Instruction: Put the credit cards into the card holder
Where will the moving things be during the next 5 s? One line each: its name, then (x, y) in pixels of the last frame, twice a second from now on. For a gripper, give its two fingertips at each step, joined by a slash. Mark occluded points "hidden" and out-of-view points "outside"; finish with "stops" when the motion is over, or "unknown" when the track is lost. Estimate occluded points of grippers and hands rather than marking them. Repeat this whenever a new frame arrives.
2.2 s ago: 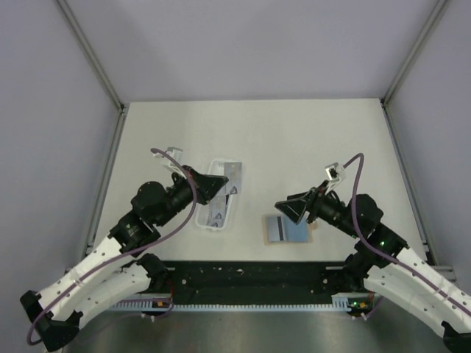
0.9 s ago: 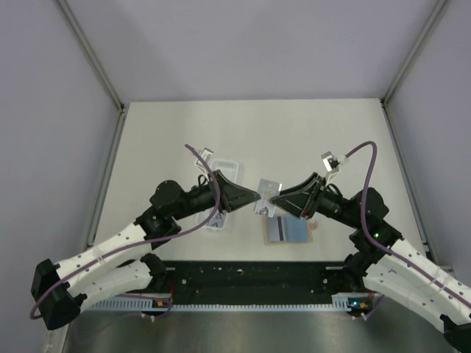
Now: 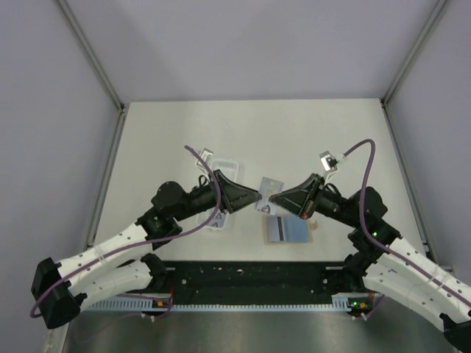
silver credit card: (269, 196) (289, 206) (304, 216) (308, 224) (306, 227) stops
robot's left gripper: (259, 192)/(261, 194) (248, 189)/(257, 192) (260, 216)/(260, 216) (263, 217)/(263, 217) (263, 218)/(263, 218) (263, 218)/(263, 218) (263, 218)/(263, 218) (263, 217)/(264, 218) (279, 223)/(279, 223) (297, 229)/(297, 229) (299, 231)/(299, 231)
robot's right gripper: (270, 196)/(270, 196) (296, 187)/(296, 187) (308, 217)/(308, 217) (308, 224)/(308, 224) stops

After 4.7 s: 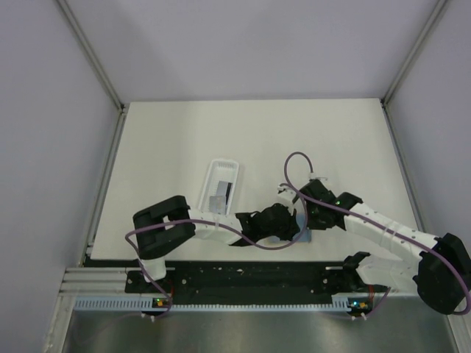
silver credit card: (310, 228) (309, 228) (308, 228) (308, 224) (298, 225) (300, 228) (301, 228) (294, 226) (289, 227) (285, 228) (283, 229)
tan card holder with blue sleeves: (288, 229) (288, 229) (286, 229) (286, 229) (286, 229) (281, 229) stops
robot's left gripper: (299, 229)/(299, 229) (299, 230)/(299, 230) (284, 231)/(284, 231) (281, 231)/(281, 231) (281, 231)/(281, 231) (274, 231)/(274, 231) (266, 231)/(266, 231) (258, 231)/(258, 231) (253, 223)/(253, 223) (247, 230)/(247, 230) (249, 232)/(249, 232)
robot's right gripper: (309, 226)/(309, 226) (309, 226)/(309, 226) (308, 225)/(308, 225) (308, 219)/(308, 219) (295, 220)/(295, 220) (299, 225)/(299, 225) (300, 224)/(300, 224) (293, 219)/(293, 219) (284, 223)/(284, 223) stops

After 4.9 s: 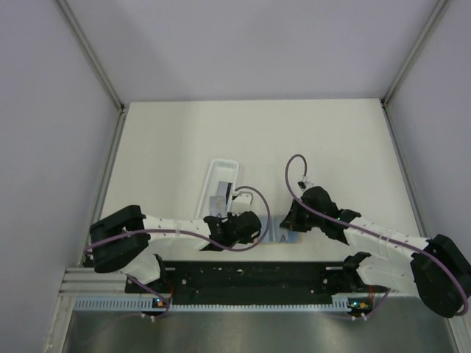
tan card holder with blue sleeves: (277, 229) (277, 229) (278, 229) (278, 229) (279, 228) (279, 228) (278, 228) (279, 229) (285, 231) stops
robot's left gripper: (249, 231)/(249, 231) (252, 232)/(252, 232) (252, 232)/(252, 232) (252, 232)/(252, 232) (252, 232)/(252, 232) (253, 232)/(253, 232) (253, 232)/(253, 232) (253, 232)/(253, 232) (256, 233)/(256, 233) stops
robot's right gripper: (281, 225)/(281, 225) (282, 224)/(282, 224) (279, 223)/(279, 223) (278, 223)/(278, 223) (276, 222)/(276, 222) (274, 222)/(274, 222) (273, 223)/(273, 223) (272, 225)/(274, 225) (275, 226)/(282, 227) (282, 224)/(290, 225) (295, 226)/(295, 226)

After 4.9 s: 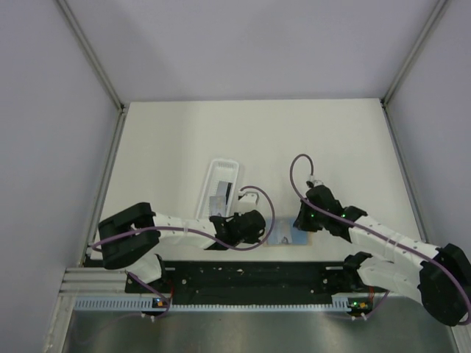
tan card holder with blue sleeves: (288, 232) (287, 232) (287, 232) (287, 232) (287, 232) (288, 232) (288, 232) (288, 231) (284, 231) (279, 231) (274, 232)
robot's left gripper: (258, 233)/(258, 233) (260, 232)/(260, 232) (261, 232)/(261, 232) (261, 232)/(261, 232) (261, 232)/(261, 232) (261, 232)/(261, 232) (261, 233)/(261, 233) (261, 233)/(261, 233) (261, 233)/(261, 233) (258, 233)/(258, 233) (252, 218)/(252, 218)
robot's right gripper: (294, 225)/(294, 225) (291, 228)/(291, 228) (287, 227)/(287, 227) (284, 229)/(284, 229) (290, 215)/(301, 216) (315, 216)/(332, 220) (315, 227)/(329, 229) (317, 225)/(319, 225) (303, 215)/(303, 215) (275, 222)/(276, 222) (261, 225)/(261, 225)

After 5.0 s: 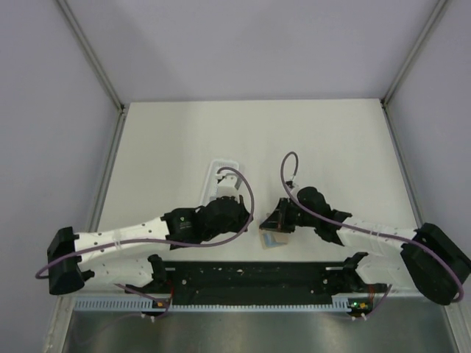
tan card holder with blue sleeves: (274, 232) (272, 231) (271, 231) (271, 231) (272, 231) (271, 231) (269, 231) (275, 222) (288, 205) (300, 203) (297, 218)
robot's left gripper: (251, 217)/(251, 217) (244, 214)/(244, 214) (241, 212)/(241, 212) (249, 212)/(249, 212) (272, 224)/(272, 224) (261, 236)/(261, 236) (260, 238)/(260, 238) (261, 239)/(261, 239) (257, 238)/(257, 238) (250, 224)/(250, 224) (239, 214)/(239, 214)
robot's right gripper: (260, 226)/(260, 226) (249, 237)/(249, 237) (242, 231)/(250, 231) (268, 217)/(270, 217) (291, 221)/(293, 222) (286, 222)/(298, 224) (279, 231)/(290, 232) (272, 233)/(277, 234) (282, 215)/(282, 215) (315, 204)/(316, 204) (304, 223)/(304, 223)

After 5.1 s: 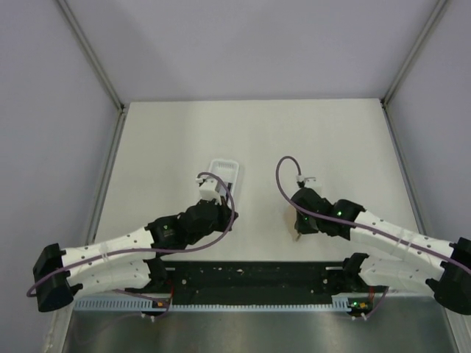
tan card holder with blue sleeves: (294, 223) (268, 225) (257, 227) (257, 227) (257, 227) (258, 228) (260, 228) (266, 229) (271, 229) stops
robot's left gripper: (236, 214)/(236, 214) (233, 215)/(233, 215) (235, 216)/(235, 216) (244, 224)/(244, 224) (245, 224)/(245, 224) (244, 225)/(244, 225) (245, 225)/(245, 225) (254, 228)/(254, 228) (261, 230)/(261, 230) (264, 230)/(264, 230) (265, 232)/(265, 232)
robot's right gripper: (298, 226)/(298, 226) (265, 232)/(276, 229) (267, 223)/(275, 222) (279, 225)/(287, 225) (275, 224)/(282, 224) (274, 225)/(277, 225) (280, 226)/(280, 226) (289, 228)/(289, 228) (289, 222)/(289, 222) (283, 221)/(290, 221) (283, 216)/(289, 216)

